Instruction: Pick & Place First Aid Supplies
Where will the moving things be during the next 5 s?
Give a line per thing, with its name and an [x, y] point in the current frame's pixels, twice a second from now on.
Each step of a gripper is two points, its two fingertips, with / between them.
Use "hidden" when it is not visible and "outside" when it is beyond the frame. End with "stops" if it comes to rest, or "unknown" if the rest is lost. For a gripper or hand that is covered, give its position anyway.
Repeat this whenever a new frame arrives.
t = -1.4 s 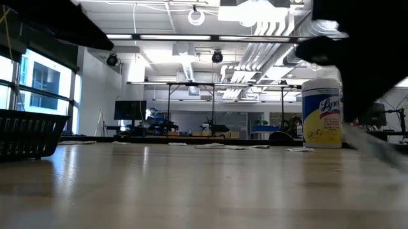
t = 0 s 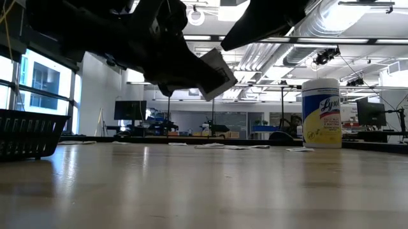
white first aid packet: hidden hidden hidden hidden hidden hidden [373, 167] [363, 164] [363, 163] [362, 158] [357, 146]
robot's left gripper: [220, 80]/[220, 80] [130, 73]/[130, 73] outside [1, 112]/outside [88, 25]/[78, 23] [95, 19]/[88, 17] [94, 20]/[87, 18] [94, 20]/[87, 18] [94, 20]/[87, 18] [97, 17]/[92, 13] [101, 31]/[98, 28]
robot's right gripper: [223, 48]/[223, 48] [234, 33]/[234, 38] [265, 52]/[260, 57] [387, 85]/[372, 92] outside outside [356, 160]/[355, 158] [339, 140]/[331, 138] [334, 144]/[320, 142] [349, 173]/[332, 169] [332, 169]/[331, 169]

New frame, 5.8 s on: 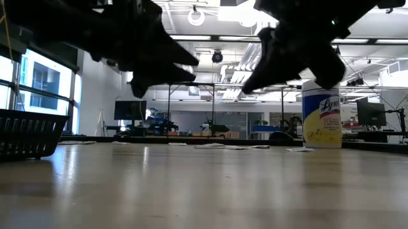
white first aid packet: [263, 87] [254, 80] [251, 76] [245, 68] [228, 81] [164, 82] [31, 85] hidden hidden hidden hidden
robot's left gripper: [192, 77]/[195, 64] [221, 87]/[226, 74] [229, 82]/[231, 74] [235, 78]/[240, 57] [235, 80]/[236, 79] [171, 61]/[171, 61] outside outside [6, 120]/outside [76, 48]/[65, 46] [134, 63]/[137, 65]
robot's right gripper: [244, 92]/[244, 92] [231, 76]/[231, 76] [229, 73]/[229, 73] [224, 66]/[224, 66] [222, 62]/[222, 62] [227, 28]/[228, 30] [225, 34]/[225, 37] [224, 40]/[225, 43] [225, 38]/[225, 42] [231, 80]/[234, 80] [285, 138]/[290, 136]

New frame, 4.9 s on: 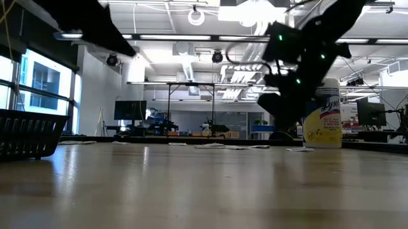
white first aid packet: [300, 149] [303, 149] [305, 149] [299, 140] [280, 117] [260, 95] [243, 79] [229, 75] [216, 71] [201, 67] [168, 60]
robot's left gripper: [131, 49]/[134, 51] [153, 73]/[156, 75] [157, 79]/[161, 80] [157, 79]/[161, 80] [158, 76]/[163, 77] [178, 70]/[180, 60] [200, 71]/[203, 58] [205, 67]/[207, 53] [206, 66]/[207, 60] [202, 77]/[202, 77] [179, 52]/[179, 52]
robot's right gripper: [272, 130]/[277, 129] [301, 149]/[308, 149] [307, 140]/[315, 139] [308, 148]/[316, 148] [311, 151]/[312, 151] [262, 103]/[262, 103] [237, 79]/[237, 79] [218, 64]/[218, 64] [210, 58]/[210, 58] [204, 51]/[206, 51] [199, 10]/[199, 16]

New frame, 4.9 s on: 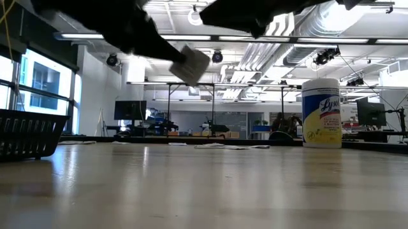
white first aid packet: [190, 65] [82, 39] [1, 101] hidden hidden hidden hidden hidden hidden hidden hidden
white first aid packet: [236, 148] [236, 148] [236, 148] [236, 148] [236, 148] [236, 148] [257, 153] [279, 155] [279, 155] [280, 154] [279, 151]
robot's left gripper: [184, 60]/[184, 60] [91, 27]/[91, 27] outside outside [97, 51]/[87, 51] [156, 64]/[154, 65] [155, 66]/[153, 66] [155, 66]/[153, 66] [154, 67]/[152, 66] [153, 68]/[152, 67] [151, 70]/[151, 71]
robot's right gripper: [200, 17]/[203, 22] [197, 7]/[197, 15] [197, 21]/[198, 28] [205, 88]/[209, 89] [218, 122]/[224, 123] [230, 147]/[237, 147] [269, 153]/[266, 151] [259, 135]/[265, 135] [256, 145]/[265, 142] [265, 159]/[274, 156] [270, 166]/[271, 166]

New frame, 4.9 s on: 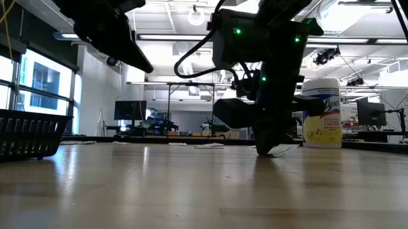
white first aid packet: [282, 150] [269, 153] [267, 153] [265, 154] [264, 154] [265, 154] [263, 155] [266, 155] [266, 153] [255, 144] [244, 134]
robot's left gripper: [153, 69]/[151, 69] [133, 76]/[132, 77] [132, 46]/[123, 43] [147, 72]/[139, 70] [147, 73]/[139, 70] [146, 73]/[139, 71] [146, 74]/[139, 72] [146, 76]/[138, 74] [145, 76]/[137, 75] [145, 76]/[137, 75] [143, 77]/[132, 75]
robot's right gripper: [271, 166]/[272, 166] [258, 150]/[258, 150] [215, 128]/[215, 128] [247, 135]/[249, 134] [250, 149]/[258, 146] [255, 154]/[262, 151] [251, 154]/[258, 151] [237, 152]/[245, 150] [261, 154]/[269, 151] [268, 159]/[276, 156] [271, 161]/[272, 161]

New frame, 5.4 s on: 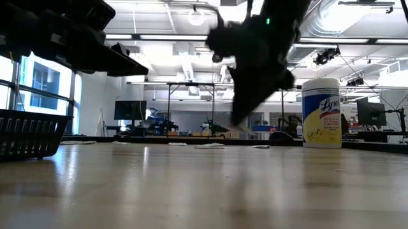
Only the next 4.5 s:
white first aid packet: [235, 127] [163, 66] [144, 46] [142, 62] [65, 55] [40, 79] [27, 104] hidden hidden hidden
robot's left gripper: [145, 70]/[134, 67] [149, 60]/[127, 59] [155, 55]/[134, 54] [145, 62]/[143, 62] [73, 63]/[73, 62] [45, 72]/[45, 72] [36, 100]/[36, 100] [38, 118]/[33, 120] [38, 50]/[28, 47] [57, 37]/[47, 35]
robot's right gripper: [237, 124]/[237, 124] [167, 58]/[167, 59] [150, 38]/[150, 38] [153, 43]/[154, 44] [162, 57]/[170, 62] [175, 66]/[183, 66] [173, 84]/[180, 85] [173, 79]/[181, 79] [203, 97]/[213, 91] [245, 125]/[253, 122]

